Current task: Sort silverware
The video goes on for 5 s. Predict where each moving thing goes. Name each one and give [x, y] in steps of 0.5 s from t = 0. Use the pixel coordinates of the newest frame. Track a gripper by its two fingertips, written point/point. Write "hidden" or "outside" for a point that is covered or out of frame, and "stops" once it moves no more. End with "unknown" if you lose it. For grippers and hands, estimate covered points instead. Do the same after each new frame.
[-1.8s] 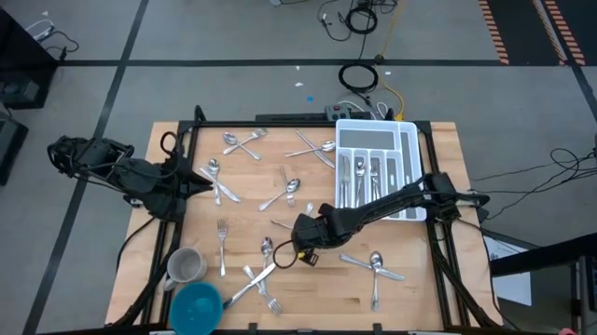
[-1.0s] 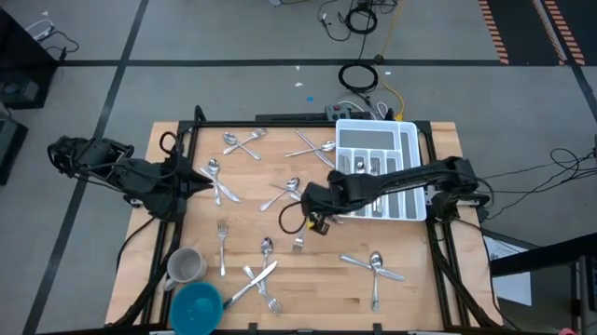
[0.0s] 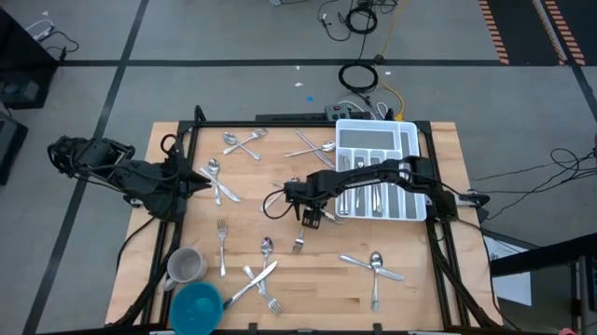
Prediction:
silver table knife: [314, 209] [312, 211] [321, 202] [330, 192] [338, 182] [346, 173] [350, 172] [347, 180] [345, 184] stops
large silver fork: [303, 228] [296, 223] [294, 224] stops
robot's left gripper: [211, 181]/[212, 185] [211, 181]/[211, 185] [211, 180]/[212, 185] [211, 180]/[212, 184] [211, 176]/[212, 180] [211, 172]/[212, 176] [211, 171]/[212, 175] [210, 166]/[211, 170] stops
robot's right gripper: [311, 214]/[315, 200] [314, 210]/[314, 209] [310, 204]/[310, 204] [320, 183]/[320, 183] [356, 160]/[356, 160] [356, 156]/[356, 156] [352, 171]/[352, 171] [347, 177]/[347, 177] [345, 179]/[345, 179] [344, 185]/[338, 182] [341, 161]/[341, 153]

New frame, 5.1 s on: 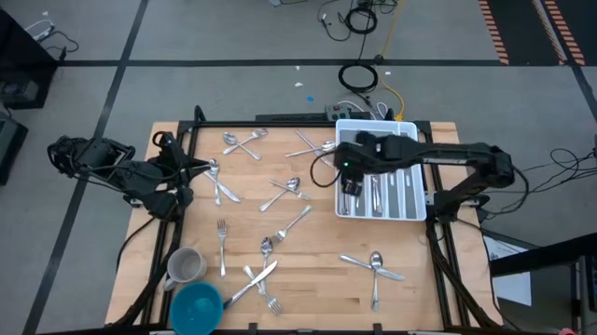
silver spoon: [375, 279] hidden hidden hidden hidden hidden hidden [356, 251] [364, 208] [373, 183] [385, 188]
robot's left gripper: [210, 163]/[211, 167] [210, 167]/[211, 171] [210, 168]/[211, 172] [211, 169]/[211, 173] [210, 169]/[211, 173] [210, 169]/[211, 173] [210, 169]/[211, 173] [210, 168]/[211, 172] [211, 168]/[212, 172] [223, 160]/[224, 164] [245, 167]/[245, 172]
robot's right gripper: [345, 170]/[348, 162] [371, 252]/[379, 247] [371, 284]/[383, 281] [370, 273]/[382, 271] [368, 273]/[380, 272] [374, 275]/[374, 275] [373, 275]/[373, 275] [354, 242]/[354, 242] [364, 201]/[364, 201] [375, 181]/[375, 181] [388, 182]/[388, 182]

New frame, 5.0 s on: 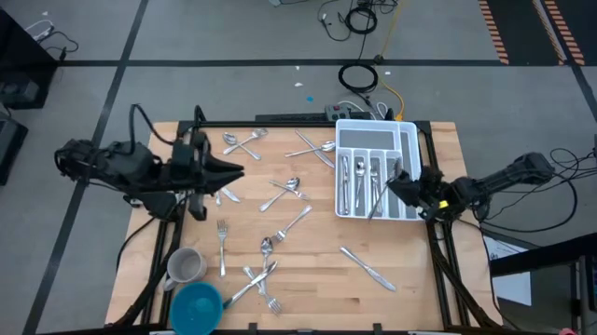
silver spoon: [385, 188] [396, 190] [396, 196] [381, 208] [372, 204] [366, 208] [362, 210] [361, 211] [360, 208] [359, 197] [356, 183]
robot's left gripper: [245, 167]/[245, 172] [314, 173]/[312, 177] [352, 172]/[350, 173] [367, 167]/[363, 170] [370, 176]/[364, 180] [370, 180]/[363, 184] [370, 187]/[363, 192] [371, 190]/[366, 195] [369, 189]/[368, 190] [366, 175]/[366, 176] [360, 162]/[360, 162]
robot's right gripper: [388, 182]/[388, 182] [397, 185]/[397, 185] [399, 191]/[399, 191] [384, 203]/[384, 203] [375, 198]/[375, 198] [366, 204]/[366, 204] [364, 201]/[364, 201] [361, 203]/[361, 203] [361, 202]/[360, 201] [362, 202]/[354, 198] [372, 221]/[368, 221]

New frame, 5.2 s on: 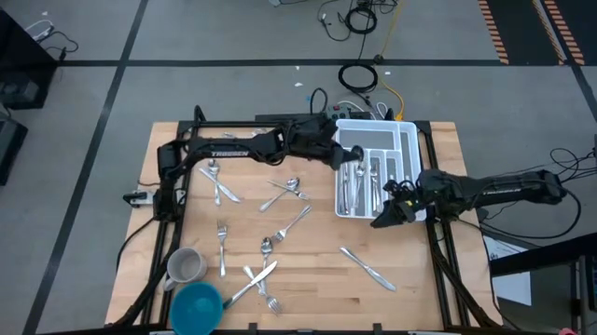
robot's left gripper: [358, 156]/[359, 156] [364, 162]/[364, 162] [363, 166]/[363, 166] [360, 167]/[361, 168] [360, 171]/[360, 171] [360, 174]/[364, 176] [362, 166]/[365, 167] [379, 161]/[379, 163] [315, 150]/[314, 156] [294, 183]/[293, 191] [320, 234]/[315, 239]
robot's right gripper: [373, 226]/[371, 226] [373, 228]/[370, 226] [373, 228]/[370, 226] [372, 227]/[369, 225] [371, 225]/[368, 224] [371, 225]/[368, 224] [371, 226]/[368, 224] [374, 244]/[373, 239] [374, 273]/[376, 267] [374, 275]/[380, 269] [376, 273]/[381, 267]

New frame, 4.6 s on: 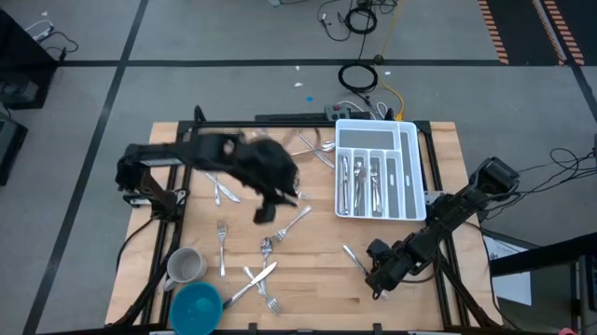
silver table knife: [366, 272] [366, 272] [366, 272] [366, 272] [366, 272] [366, 272] [360, 262] [353, 251] [346, 253] [344, 252] [331, 240]
robot's left gripper: [297, 198]/[295, 206] [323, 246]/[317, 251] [349, 253]/[344, 258] [355, 249]/[353, 252] [352, 247]/[352, 247] [352, 249]/[352, 249] [342, 244]/[342, 244] [328, 241]/[328, 241] [325, 245]/[325, 245] [319, 240]/[319, 240] [299, 227]/[299, 227]
robot's right gripper: [374, 275]/[380, 269] [375, 273]/[381, 267] [375, 273]/[380, 267] [374, 276]/[379, 270] [373, 276]/[379, 270] [373, 276]/[379, 270] [373, 276]/[379, 270] [371, 261]/[378, 256] [381, 263]/[389, 261] [383, 267]/[389, 265] [373, 260]/[378, 259]

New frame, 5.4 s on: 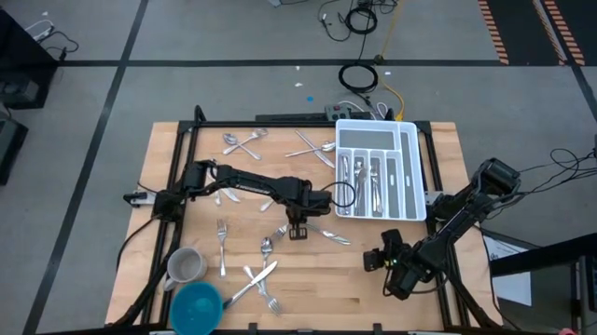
robot's right gripper: [365, 254]/[370, 253] [355, 241]/[359, 242] [348, 251]/[353, 251] [347, 248]/[351, 247] [347, 248]/[351, 248] [358, 249]/[364, 249] [355, 247]/[360, 248] [352, 245]/[358, 246] [372, 241]/[378, 241] [358, 242]/[365, 244] [354, 240]/[361, 242]

